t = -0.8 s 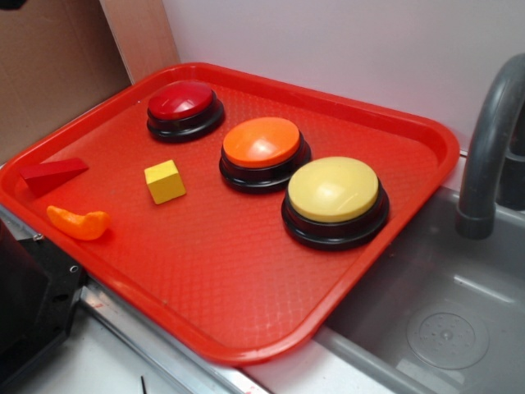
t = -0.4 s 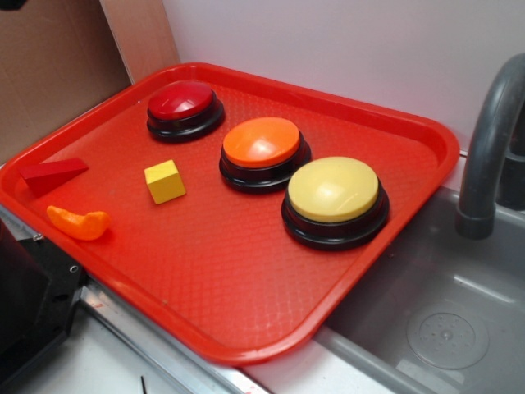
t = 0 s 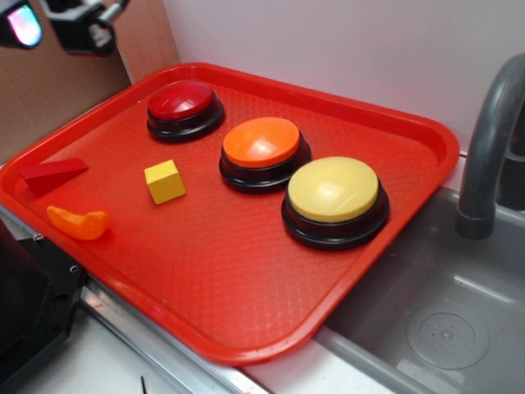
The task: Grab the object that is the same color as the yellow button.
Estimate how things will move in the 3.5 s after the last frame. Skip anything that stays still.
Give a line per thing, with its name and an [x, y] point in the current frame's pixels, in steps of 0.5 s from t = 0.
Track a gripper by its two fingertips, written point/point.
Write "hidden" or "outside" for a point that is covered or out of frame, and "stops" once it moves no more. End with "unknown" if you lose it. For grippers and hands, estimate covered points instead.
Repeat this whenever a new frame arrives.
yellow cube: [165, 182] [165, 182] [165, 182] [165, 183] [165, 183] [117, 136] [69, 90] [31, 53]
robot's right gripper: [43, 47]/[102, 52] [81, 112]/[148, 98] [108, 167]/[170, 149] [133, 185]/[194, 169] [142, 198]/[202, 185] [108, 155]/[150, 145] [46, 73]/[82, 81] [45, 53]/[81, 66]

